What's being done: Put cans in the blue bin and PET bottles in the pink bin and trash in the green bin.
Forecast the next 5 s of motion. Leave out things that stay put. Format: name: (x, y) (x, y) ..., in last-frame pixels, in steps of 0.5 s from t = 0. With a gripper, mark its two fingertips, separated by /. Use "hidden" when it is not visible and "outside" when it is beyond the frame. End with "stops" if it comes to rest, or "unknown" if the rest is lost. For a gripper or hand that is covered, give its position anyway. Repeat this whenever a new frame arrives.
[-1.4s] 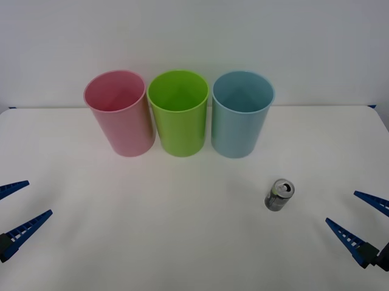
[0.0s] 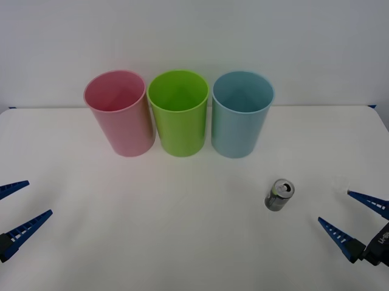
silver drink can: (280, 195) (280, 195) (280, 195) (280, 195) (280, 195) (280, 195) (280, 195) (279, 195) (280, 195) (288, 188) (297, 181)
robot's right gripper: (323, 219)/(350, 194) (299, 218)/(325, 195) (278, 213)/(305, 191) (272, 211)/(298, 192) (268, 208)/(295, 191) (261, 204)/(287, 188) (258, 200)/(284, 183) (266, 193)/(275, 187) (270, 190)/(272, 189) (270, 187)/(272, 186) (282, 176)/(285, 174)

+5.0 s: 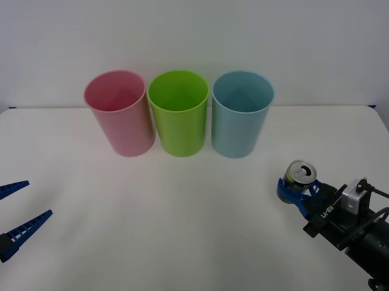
silver drink can: (297, 181) (290, 137) (284, 93) (276, 64) (263, 66) (250, 68) hidden hidden hidden hidden hidden
robot's right gripper: (282, 176)/(285, 174) (296, 137)/(299, 135) (281, 84)/(284, 82) (261, 52)/(264, 51) (245, 56)/(248, 55) (236, 65)/(239, 64) (236, 67)/(240, 65) (227, 70)/(256, 58) (225, 68)/(257, 54) (243, 84)/(273, 64) (268, 152)/(293, 121)

